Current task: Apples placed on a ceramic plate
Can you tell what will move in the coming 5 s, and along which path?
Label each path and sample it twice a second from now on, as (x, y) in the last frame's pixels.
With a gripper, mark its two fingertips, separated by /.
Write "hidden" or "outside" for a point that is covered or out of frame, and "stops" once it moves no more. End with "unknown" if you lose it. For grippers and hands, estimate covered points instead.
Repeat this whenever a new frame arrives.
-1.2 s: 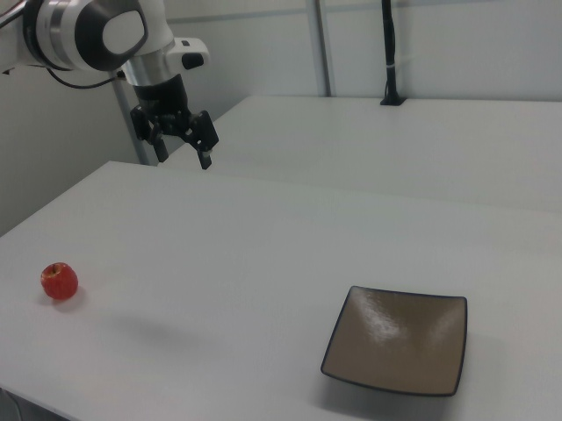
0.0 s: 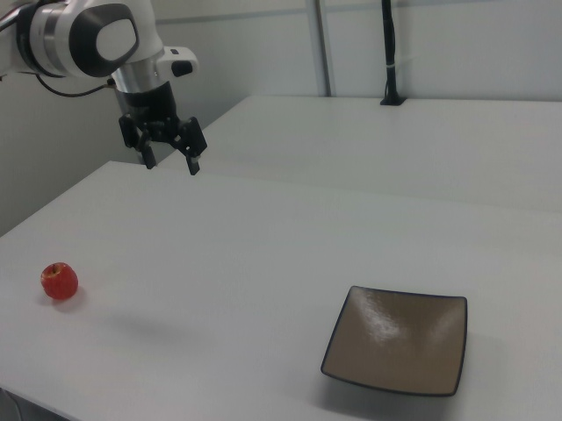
red apple: (60, 282) (60, 282) (60, 282) (60, 282) (60, 282) (60, 282) (60, 282) (61, 272) (64, 260) (67, 241) (78, 193)
gripper: (196, 173)/(156, 168) (144, 163)/(102, 157) (79, 163)/(35, 163) (58, 201)/(14, 207) (66, 238)/(26, 248) (74, 261)/(35, 271) (78, 271)/(40, 283) (75, 279)/(45, 289) (75, 278)/(46, 287) (83, 242)/(54, 249) (91, 193)/(61, 197)

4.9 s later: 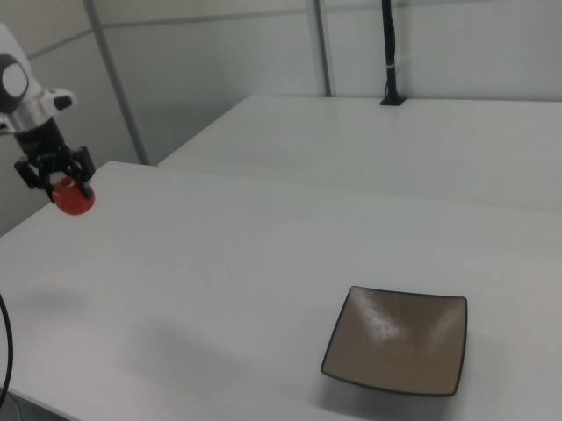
red apple: (74, 196) (111, 172) (193, 187) (272, 209) (321, 258) (371, 307) (394, 330) stops
gripper: (90, 197)/(60, 202) (126, 174)/(94, 176) (188, 181)/(153, 182) (299, 215)/(263, 215) (382, 271)/(343, 275) (414, 322)/(375, 327) (418, 332)/(371, 337) (411, 293)/(358, 293) (332, 210)/(286, 200) (223, 155)/(187, 145) (185, 150)/(148, 142)

